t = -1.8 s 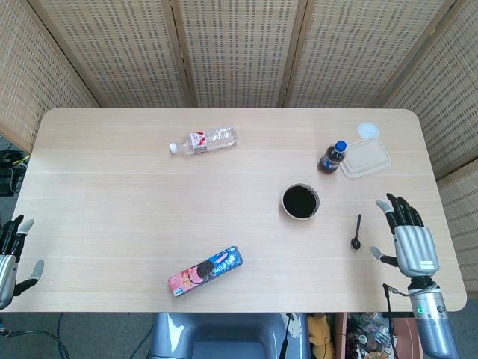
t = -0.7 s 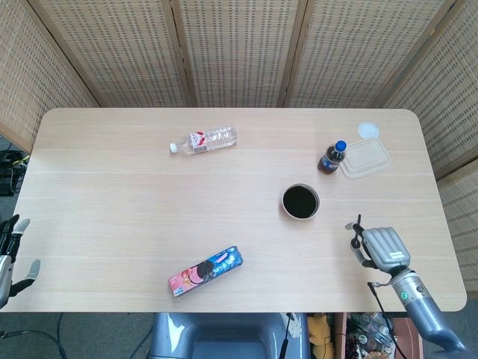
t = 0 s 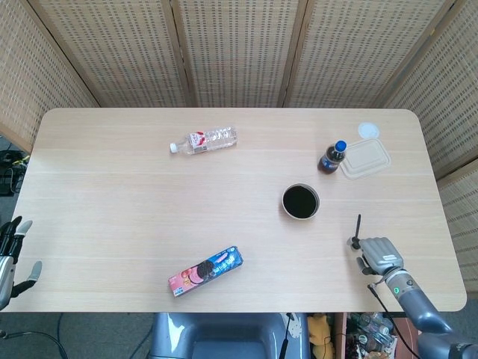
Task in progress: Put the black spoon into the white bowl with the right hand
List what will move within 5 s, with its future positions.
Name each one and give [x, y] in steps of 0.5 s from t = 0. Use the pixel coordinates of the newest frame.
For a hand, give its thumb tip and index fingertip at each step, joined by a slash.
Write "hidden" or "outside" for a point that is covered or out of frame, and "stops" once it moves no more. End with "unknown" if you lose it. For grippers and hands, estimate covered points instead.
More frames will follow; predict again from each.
black spoon: [357, 233] [358, 233] [352, 238] [350, 248] [350, 252] [350, 252] [350, 252] [349, 251] [345, 247] stops
right robot hand: [358, 258]/[349, 242] [362, 259]/[352, 245] [367, 260]/[357, 247] [371, 260]/[363, 247] [369, 258]/[360, 245] [359, 265]/[347, 253] [358, 271]/[347, 259] [356, 268]/[346, 257] [352, 263]/[342, 251] [349, 260]/[339, 249] [341, 255]/[335, 243]

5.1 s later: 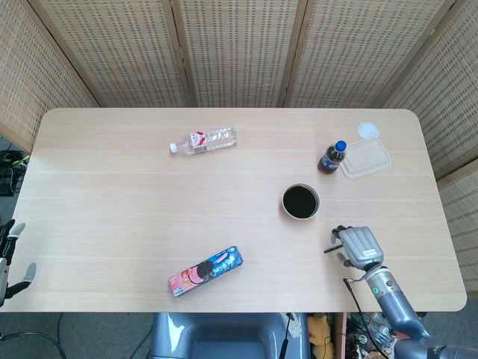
robot's right hand: [339, 241] [333, 232] [331, 229] [331, 227] [334, 230] [332, 234] [337, 244] [339, 247] stops

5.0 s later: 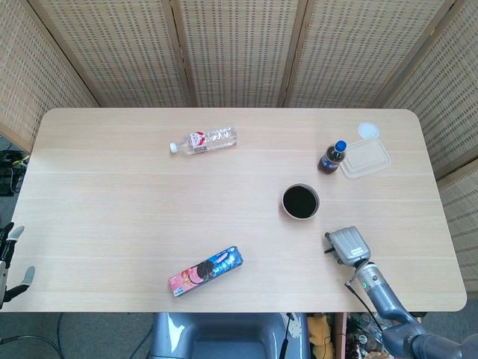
black spoon: [343, 245] [341, 244] [340, 243] [340, 244] [342, 240] [335, 231] [308, 215] [296, 200] [291, 199] [292, 199] [297, 201]
right robot hand: [334, 252]/[329, 245] [333, 252]/[329, 244] [333, 251]/[329, 244] [333, 251]/[330, 244] [334, 245]/[331, 240] [326, 236]/[324, 231] [301, 216]/[299, 211] [285, 200]/[284, 196] [283, 199]/[280, 195] [285, 197]/[282, 193] [292, 199]/[289, 195]

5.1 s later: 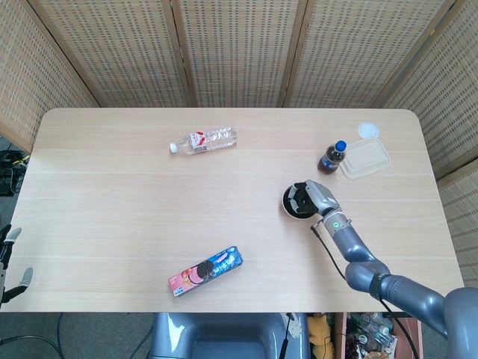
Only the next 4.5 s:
left robot hand: [30, 268]/[20, 228] [29, 270]/[19, 230] [30, 269]/[20, 230] [26, 271]/[15, 231] [27, 270]/[17, 231] [25, 271]/[15, 232] [26, 271]/[15, 231] [25, 271]/[14, 232] [24, 271]/[13, 232] [22, 270]/[10, 230]
right robot hand: [292, 200]/[290, 197] [293, 197]/[291, 193] [293, 199]/[290, 195] [291, 196]/[289, 193] [294, 198]/[292, 194] [289, 196]/[287, 193] [298, 195]/[295, 191] [297, 204]/[292, 198] [298, 210]/[295, 193] [300, 205]/[300, 181]

